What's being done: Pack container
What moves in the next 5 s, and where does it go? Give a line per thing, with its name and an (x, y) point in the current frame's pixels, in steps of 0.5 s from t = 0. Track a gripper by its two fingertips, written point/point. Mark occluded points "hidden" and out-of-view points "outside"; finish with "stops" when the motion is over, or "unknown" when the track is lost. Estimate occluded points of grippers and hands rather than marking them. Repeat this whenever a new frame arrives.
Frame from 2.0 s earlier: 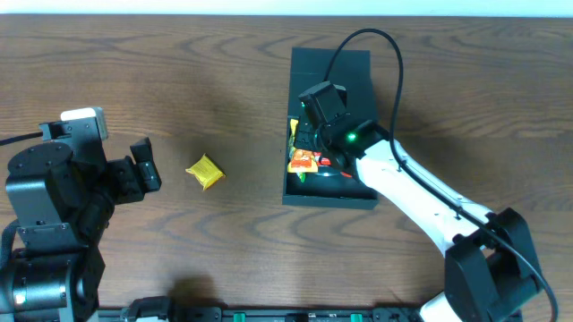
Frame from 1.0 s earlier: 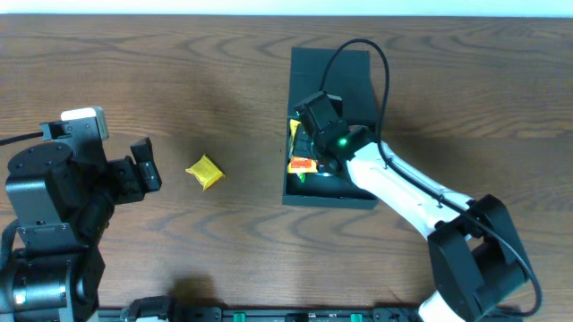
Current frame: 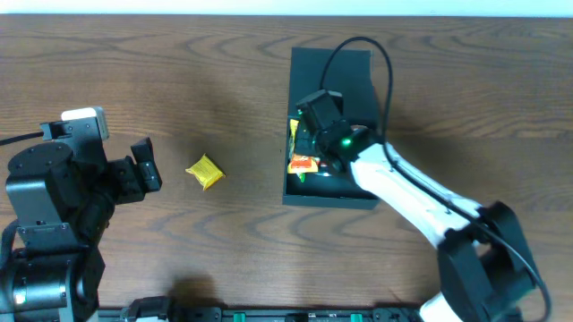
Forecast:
left gripper: (147, 140)/(90, 140) (154, 150)/(97, 150) (194, 139)/(143, 163) (217, 140)/(174, 177) (223, 144)/(184, 183) (226, 145)/(188, 182) (227, 146)/(188, 182) (227, 151)/(189, 187) (228, 154)/(191, 190) (222, 163)/(198, 183) (220, 165)/(199, 182)
right gripper: (295, 148)/(318, 153) (363, 139)/(398, 148) (373, 148)/(409, 161) (379, 153)/(415, 168) (381, 155)/(415, 169) stops

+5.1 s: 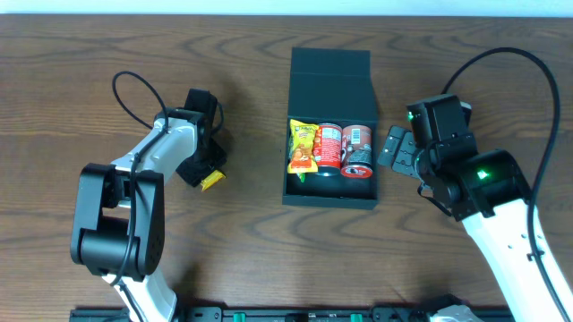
small yellow candy packet: (208, 174) (207, 176) (217, 169) (227, 162) (260, 165) (293, 176) (313, 187) (317, 191) stops
left gripper: (219, 165)/(199, 182) (219, 168)/(196, 180) (229, 163)/(205, 169) (239, 157)/(215, 158) (271, 160)/(247, 161) (299, 161)/(273, 173) (313, 157)/(284, 178) (280, 131)/(253, 150) (243, 102)/(227, 113) (262, 84)/(257, 89) (280, 76)/(278, 79)
right gripper: (381, 159)/(415, 173) (382, 158)/(417, 172) (382, 158)/(417, 171) (382, 157)/(417, 171) (383, 157)/(418, 170) (384, 157)/(419, 170) (382, 159)/(417, 172) (384, 149)/(413, 161) (396, 122)/(412, 131) (397, 108)/(403, 113) (392, 105)/(395, 109)

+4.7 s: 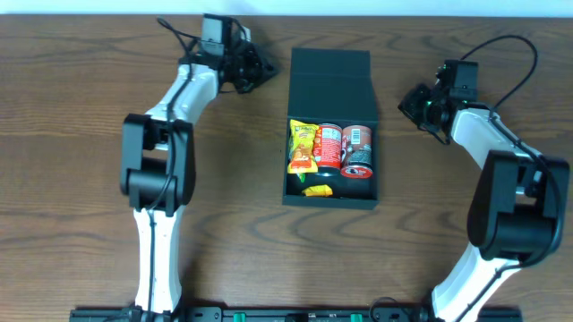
dark green box with hinged lid: (330, 134) (330, 134) (330, 133) (330, 131) (329, 131) (329, 126) (329, 117) (329, 109) stops
left gripper: (277, 70)/(274, 73) (283, 82)/(281, 85) (290, 84)/(289, 86) (299, 80)/(297, 83) (286, 90)/(284, 93) (280, 92)/(278, 95) (285, 83)/(283, 87) (289, 75)/(288, 78) (295, 66)/(294, 69) (302, 57)/(302, 60) (310, 48)/(310, 52)
right gripper: (398, 106)/(401, 110) (387, 105)/(389, 109) (378, 101)/(380, 104) (370, 95)/(372, 98) (369, 95)/(371, 99) (368, 93)/(370, 96) (368, 87)/(369, 90) (367, 80)/(368, 84) (365, 78)/(366, 82) (364, 82)/(364, 85) (361, 85)/(361, 89)

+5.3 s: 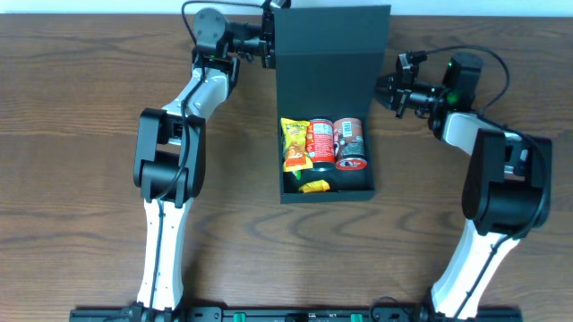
dark green box with hinged lid: (329, 107) (328, 140) (327, 158) (327, 158) (327, 158) (327, 158) (327, 158) (327, 158) (327, 158) (327, 157) (318, 141)
left gripper: (315, 43)/(315, 46) (318, 44)/(318, 48) (305, 21)/(305, 24) (285, 9)/(277, 11) (270, 26)/(247, 26) (254, 44)/(217, 42) (222, 131)/(176, 127) (236, 155)/(207, 153) (259, 159)/(256, 163) (277, 156)/(275, 159) (271, 136)/(269, 140)
right gripper: (360, 88)/(360, 91) (359, 89)/(359, 92) (365, 68)/(368, 63) (386, 61)/(398, 52) (415, 80)/(439, 77) (445, 99)/(481, 102) (444, 144)/(482, 153) (420, 171)/(443, 185) (396, 159)/(399, 163) (375, 156)/(377, 159) (364, 141)/(366, 145)

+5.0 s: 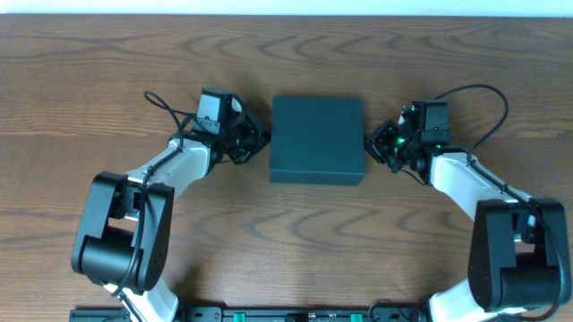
dark green box with hinged lid: (317, 140) (314, 129) (315, 127) (313, 125) (305, 123) stops
left gripper: (270, 135)/(269, 139) (269, 120)/(267, 124) (269, 121)/(268, 125) (268, 119)/(266, 123) (260, 117)/(258, 120) (259, 116)/(258, 120) (230, 104)/(226, 109) (199, 148)/(173, 147) (172, 233)/(111, 220) (171, 249)/(96, 233) (207, 161)/(149, 155)
right gripper: (364, 140)/(365, 144) (360, 130)/(361, 134) (360, 124)/(362, 127) (358, 122)/(360, 125) (351, 122)/(352, 125) (351, 122)/(352, 125) (366, 113)/(369, 118) (404, 152)/(428, 154) (453, 222)/(514, 221) (460, 238)/(536, 232) (405, 172)/(463, 162)

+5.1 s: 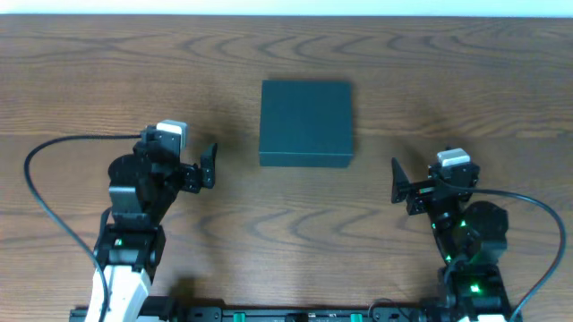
left gripper: (215, 143)/(159, 140) (221, 163)/(167, 159) (220, 194)/(171, 191) (215, 218)/(169, 216) (212, 213)/(167, 210) (209, 191)/(163, 186) (207, 189)/(161, 183) (200, 187)/(153, 184) stops
right gripper: (394, 158)/(449, 148) (383, 173)/(430, 163) (375, 194)/(416, 185) (372, 209)/(412, 201) (375, 203)/(419, 193) (384, 191)/(434, 179) (386, 190)/(437, 179) (381, 191)/(432, 179) (381, 192)/(431, 179) (387, 190)/(438, 179) (387, 190)/(438, 179)

